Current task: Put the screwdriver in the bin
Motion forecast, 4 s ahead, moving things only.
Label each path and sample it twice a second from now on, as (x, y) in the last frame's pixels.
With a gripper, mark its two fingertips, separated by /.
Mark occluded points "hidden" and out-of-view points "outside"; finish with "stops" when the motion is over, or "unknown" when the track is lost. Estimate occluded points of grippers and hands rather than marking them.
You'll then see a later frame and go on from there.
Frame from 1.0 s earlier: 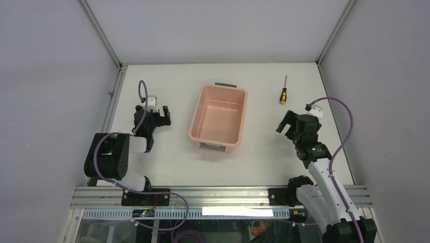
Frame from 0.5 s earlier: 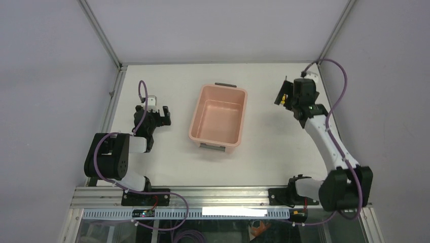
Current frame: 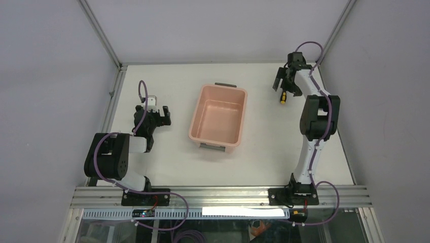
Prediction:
screwdriver with black and yellow handle: (284, 93) (284, 93) (291, 85) (274, 75) (221, 87) hidden hidden (218, 128) (218, 128)
robot's right gripper: (277, 90)/(294, 95) (280, 98)/(288, 101) (287, 97)/(291, 98) (273, 76)/(278, 77) (222, 104)/(227, 103) (213, 131)/(218, 130) (215, 137)/(222, 137) (209, 122)/(226, 119) (238, 94)/(260, 94)

